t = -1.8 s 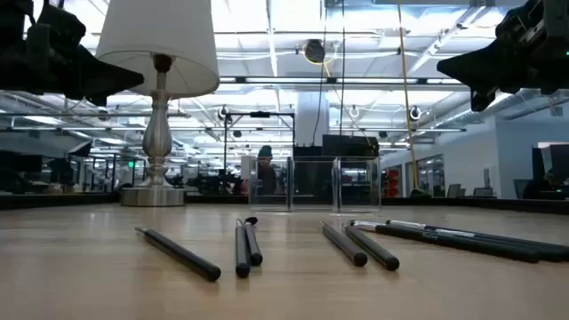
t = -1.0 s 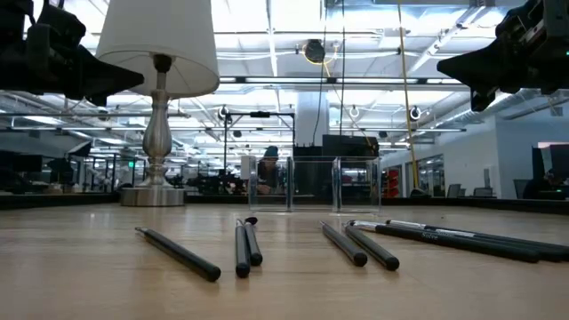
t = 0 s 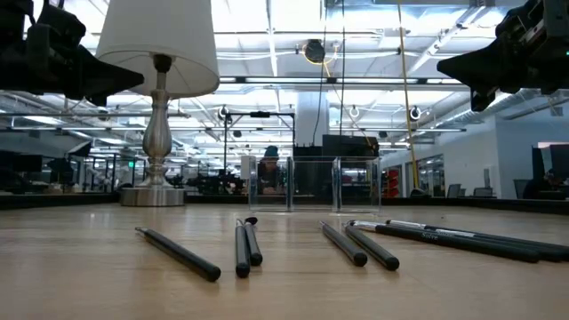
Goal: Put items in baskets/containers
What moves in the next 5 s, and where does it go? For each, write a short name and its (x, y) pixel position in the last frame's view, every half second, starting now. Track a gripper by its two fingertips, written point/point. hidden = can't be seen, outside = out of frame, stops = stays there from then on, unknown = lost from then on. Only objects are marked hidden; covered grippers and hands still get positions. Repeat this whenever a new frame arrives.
robot's left gripper: (143, 81)/(142, 80) (143, 81)/(142, 80) (143, 81)/(142, 80) (143, 81)/(142, 80) (143, 81)/(142, 80) (143, 81)/(142, 80) (143, 81)/(142, 80) (143, 81)/(142, 80) (143, 81)/(142, 80) (143, 63)/(142, 62) (142, 49)/(141, 47)

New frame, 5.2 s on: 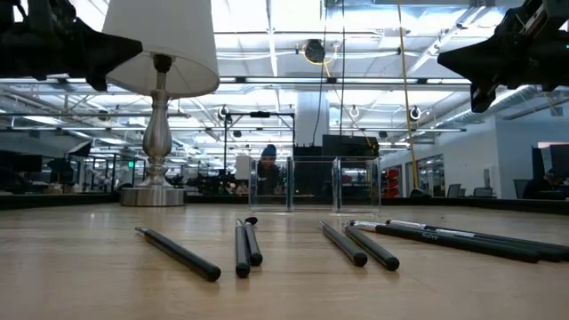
thin black makeup brush: (480, 236) (480, 236) (480, 236) (480, 236) (480, 236) (480, 236) (480, 236) (481, 236) (487, 231) (451, 165) (390, 40)
robot's left gripper: (143, 51)/(142, 49) (148, 85)/(147, 83) (157, 83)/(155, 81) (156, 88)/(154, 86) (156, 87)/(154, 85) (153, 89)/(151, 87) (147, 90)/(145, 88) (146, 90)/(144, 87) (146, 90)/(144, 88) (144, 96)/(142, 93) (143, 101)/(140, 98)
robot's right gripper: (441, 64)/(441, 64) (436, 72)/(436, 72) (428, 47)/(428, 47) (379, 60)/(379, 60) (365, 145)/(365, 145) (402, 158)/(410, 162) (392, 180)/(410, 185) (403, 227)/(420, 224) (406, 231)/(409, 229) (360, 157)/(360, 157) outside

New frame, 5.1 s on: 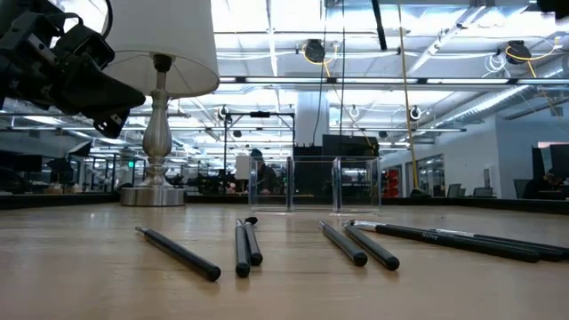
thin black makeup brush: (377, 12) (352, 76) (342, 116) (340, 146) (345, 160) (349, 175) stops
robot's left gripper: (143, 101)/(140, 98) (143, 99)/(141, 96) (144, 99)/(141, 97) (144, 98)/(142, 96) (144, 98)/(142, 96) (144, 99)/(142, 96) (144, 100)/(142, 97) (144, 102)/(142, 99) (145, 103)/(143, 101) (142, 113)/(140, 111) (141, 115)/(139, 112)
robot's right gripper: outside (333, 39)/(333, 39) (327, 76)/(327, 76) (325, 103)/(325, 103) (324, 118)/(325, 118) (322, 115)/(327, 117) (312, 24)/(316, 28) (370, 2)/(370, 2) (371, 2)/(371, 2) (375, 2)/(375, 2) (552, 126)/(549, 128)

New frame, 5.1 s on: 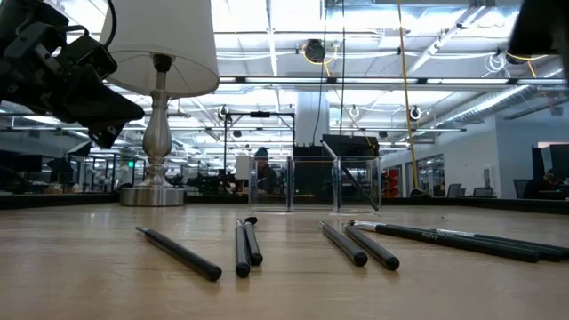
black makeup brush with silver ferrule: (504, 242) (505, 241) (506, 239) (507, 238) (501, 219) (450, 122) (326, 20) (321, 14) (316, 9) (312, 9) (305, 9)
robot's left gripper: (141, 115)/(139, 112) (141, 115)/(139, 112) (141, 116)/(139, 113) (141, 116)/(139, 114) (141, 116)/(139, 114) (140, 115)/(138, 112) (119, 67)/(114, 63) (129, 46)/(125, 44) (157, 16)/(156, 14) (199, 26)/(197, 23) (254, 1)/outside
robot's right gripper: (562, 123)/(556, 128) (566, 215)/(552, 217) outside (553, 249)/(545, 240) (533, 237)/(533, 237) (462, 120)/(462, 120) (311, 18)/(311, 18) (291, 21)/(291, 21) outside outside (300, 3)/(300, 3)

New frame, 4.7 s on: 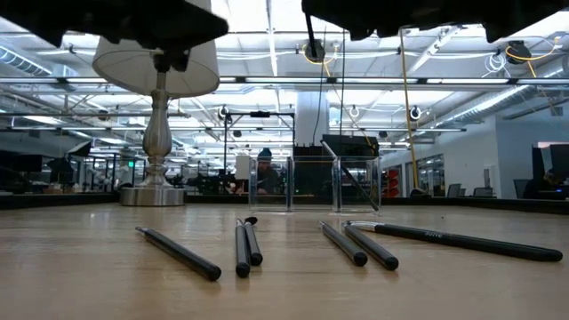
black makeup brush with silver ferrule: (308, 11) (303, 8) (302, 5) (289, 6) (280, 6) (275, 9) (264, 14) (236, 19) (208, 23) (218, 40) (242, 79)
robot's left gripper: (226, 28)/(224, 25) outside outside outside outside outside outside outside outside (221, 14)/(221, 12) (241, 61)/(241, 59)
robot's right gripper: (304, 4)/(304, 4) outside outside outside outside outside (274, 14)/(274, 16) (285, 2)/(284, 11) outside outside outside

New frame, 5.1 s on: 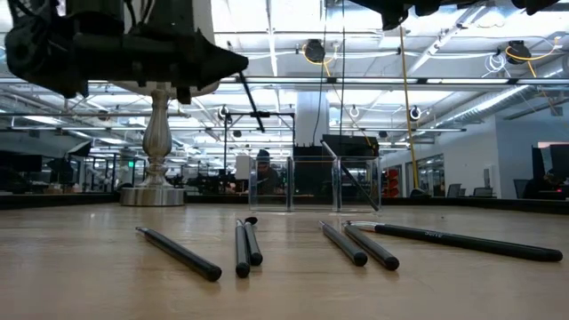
black makeup brush with silver ferrule: (246, 87) (266, 123) (268, 145) (267, 152) (268, 156) (273, 163) (260, 169) stops
robot's left gripper: (246, 64)/(247, 63) (268, 98)/(268, 98) (271, 124)/(271, 123) (270, 131)/(271, 130) (270, 137)/(271, 137) (282, 142)/(285, 142) (273, 143)/(282, 141) (253, 99)/(264, 96) (205, 31)/(205, 31) (167, 11)/(166, 11) (151, 6)/(149, 5)
robot's right gripper: outside outside outside outside outside outside outside outside (340, 21)/(338, 23) (341, 24)/(339, 28) (360, 66)/(360, 66)

